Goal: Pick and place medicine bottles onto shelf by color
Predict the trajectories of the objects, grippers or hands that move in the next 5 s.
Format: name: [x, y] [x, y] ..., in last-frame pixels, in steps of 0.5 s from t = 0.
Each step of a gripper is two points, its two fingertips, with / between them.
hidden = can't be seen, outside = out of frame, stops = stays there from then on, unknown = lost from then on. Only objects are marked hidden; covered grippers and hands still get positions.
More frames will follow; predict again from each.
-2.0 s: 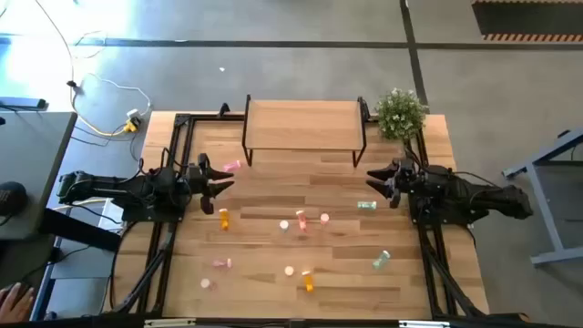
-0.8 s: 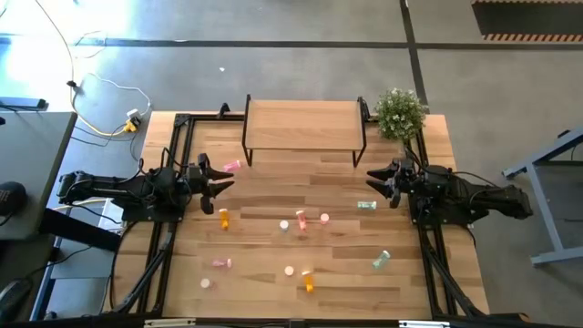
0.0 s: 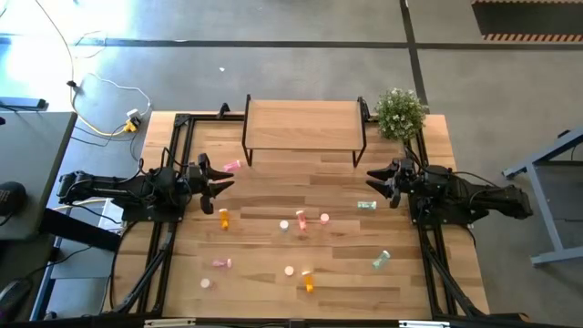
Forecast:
robot's left gripper: [235, 177]/[235, 183] [234, 176]/[234, 181] [234, 176]/[235, 181] [228, 158]/[231, 167] [218, 158]/[222, 168] [218, 175]/[221, 185] stops

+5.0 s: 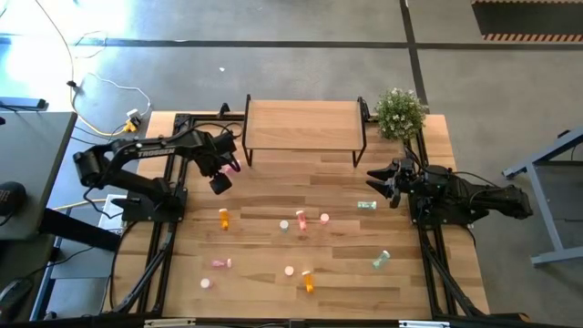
robot's left gripper: [214, 175]/[220, 184] [214, 177]/[219, 184] [216, 179]/[219, 184] [216, 180]/[219, 184] [217, 179]/[219, 183] [218, 171]/[221, 176] [232, 149]/[235, 154] [252, 112]/[255, 116] [254, 107]/[259, 110] stops

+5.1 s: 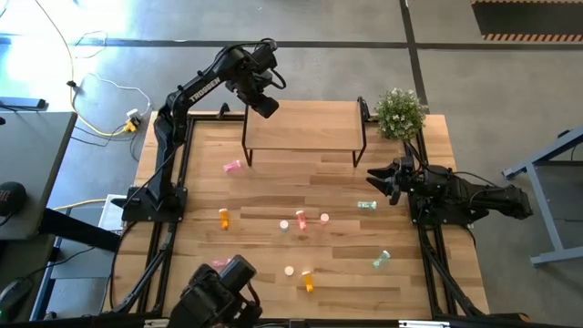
robot's left gripper: [254, 108]/[259, 111] [256, 110]/[260, 114] [257, 108]/[263, 114] [255, 106]/[263, 113] [251, 98]/[258, 105] [261, 102]/[267, 111] [277, 142]/[281, 152] [272, 173]/[275, 183] [259, 172]/[261, 181] [248, 156]/[249, 166] [246, 158]/[248, 168]
robot's right gripper: [366, 178]/[367, 171] [366, 178]/[367, 171] [366, 178]/[367, 171] [366, 178]/[367, 172] [370, 172]/[370, 166] [374, 166]/[374, 157] [362, 173]/[362, 163] [338, 176]/[337, 162] [308, 194]/[308, 178] [289, 217]/[290, 201] [284, 232]/[284, 217]

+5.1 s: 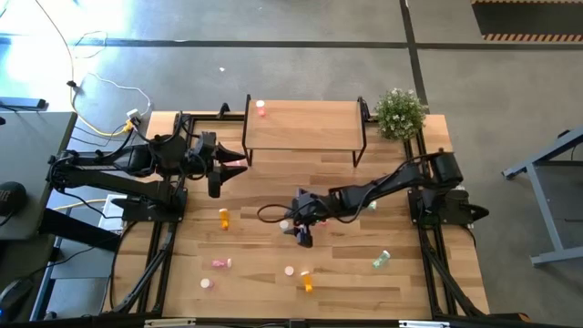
light blue medicine bottle: [284, 227] [284, 227] [284, 227] [285, 227] [290, 209] [303, 164] [316, 118] [333, 116] [346, 114] stops
robot's left gripper: [246, 158]/[248, 168] [246, 157]/[248, 168] [246, 158]/[248, 168] [246, 158]/[248, 169] [246, 158]/[248, 169] [246, 152]/[247, 162] [244, 141]/[247, 150] [241, 132]/[245, 141] stops
robot's right gripper: [284, 232]/[284, 217] [282, 232]/[283, 218] [283, 230]/[283, 220] [283, 229]/[283, 222] [283, 229]/[283, 222] [281, 183]/[282, 177] [317, 118]/[321, 113] [345, 106]/[350, 103] [342, 113]/[347, 110] stops

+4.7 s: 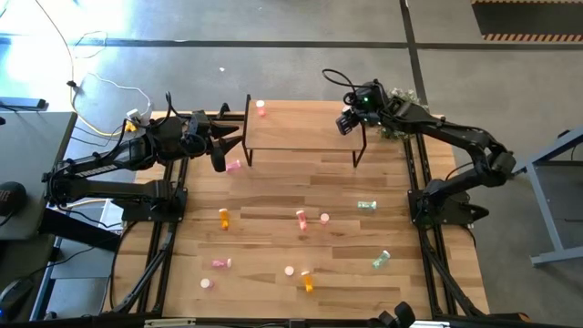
robot's left gripper: [240, 129]/[244, 137] [239, 133]/[243, 141] [234, 157]/[238, 163] [218, 185]/[224, 188] [210, 202]/[218, 202] [213, 212]/[222, 211] [219, 220]/[228, 219] [218, 223]/[228, 221] [217, 224]/[227, 223] [220, 224]/[224, 223] [240, 221]/[245, 222]
robot's right gripper: [342, 114]/[349, 109] [341, 106]/[350, 101] [346, 94]/[356, 88] [354, 93]/[364, 87] [354, 90]/[364, 83] [354, 89]/[364, 81] [354, 89]/[364, 81] [354, 90]/[364, 81] [354, 90]/[364, 81] [354, 90]/[364, 82] [342, 111]/[347, 103]

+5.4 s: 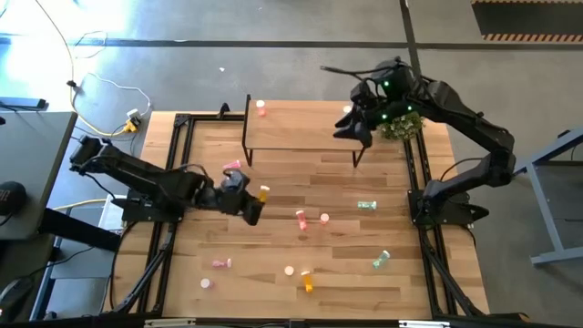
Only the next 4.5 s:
orange medicine bottle: [262, 196] [278, 179] [283, 170] [284, 168] [284, 168] [285, 167] [288, 142] [299, 80] [294, 93] [289, 105]
robot's left gripper: [261, 200]/[264, 203] [278, 183]/[280, 188] [286, 173]/[286, 178] [287, 171]/[287, 177] [287, 170]/[287, 177] [287, 168]/[287, 176] [281, 149]/[283, 162] [265, 129]/[271, 139] [260, 137]/[267, 147] [260, 138]/[266, 148]
robot's right gripper: [333, 136]/[334, 128] [316, 141]/[316, 130] [294, 164]/[293, 151] [281, 172]/[281, 159] [282, 170]/[282, 163] [283, 169]/[283, 162] [287, 139]/[289, 133] [297, 82]/[300, 76] [300, 92]/[303, 87] [285, 110]/[287, 105]

